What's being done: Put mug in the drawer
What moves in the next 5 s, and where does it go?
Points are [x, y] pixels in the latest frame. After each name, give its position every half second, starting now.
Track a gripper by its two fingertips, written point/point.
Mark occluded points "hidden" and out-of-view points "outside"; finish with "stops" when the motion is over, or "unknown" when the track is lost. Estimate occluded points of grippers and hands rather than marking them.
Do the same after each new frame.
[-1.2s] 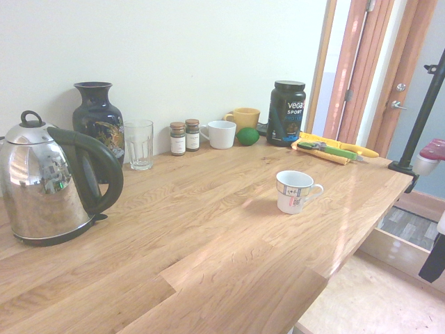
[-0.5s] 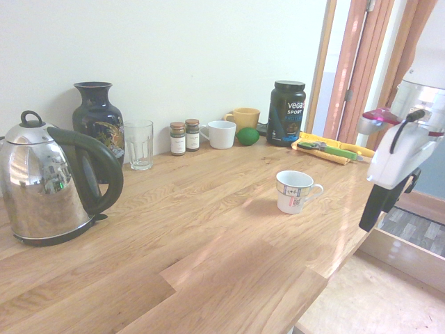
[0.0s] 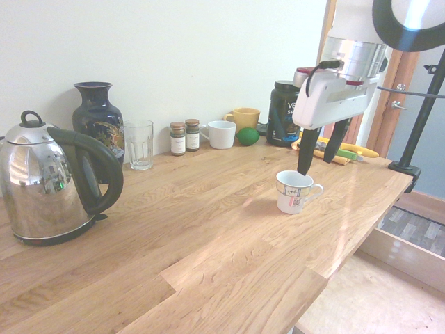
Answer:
white patterned mug: [296, 192] [297, 192] [297, 192] [298, 192] [298, 192] [298, 192] [298, 192] [299, 192] [304, 188] [324, 183] [374, 187]
robot gripper with black fingers: [302, 174]/[326, 162] [293, 188]/[318, 174] [284, 201]/[309, 187] [275, 215]/[300, 199] [273, 217]/[300, 201] [276, 214]/[296, 203] [281, 211]/[291, 205] [283, 209]/[289, 205] [289, 199]/[295, 196] [310, 190]/[317, 187] [359, 195]/[366, 191]

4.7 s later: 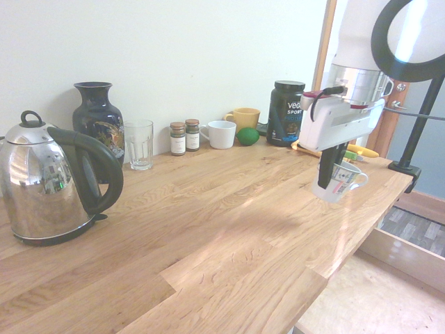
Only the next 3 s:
white patterned mug: [336, 181] [395, 198] [427, 241] [435, 284] [432, 307] [428, 315] [427, 316]
robot gripper with black fingers: [322, 188]/[329, 184] [381, 206]/[388, 201] [420, 249]/[426, 243] [434, 295]/[440, 287] [435, 324]/[440, 316] [429, 332]/[435, 324] [426, 333]/[431, 326]

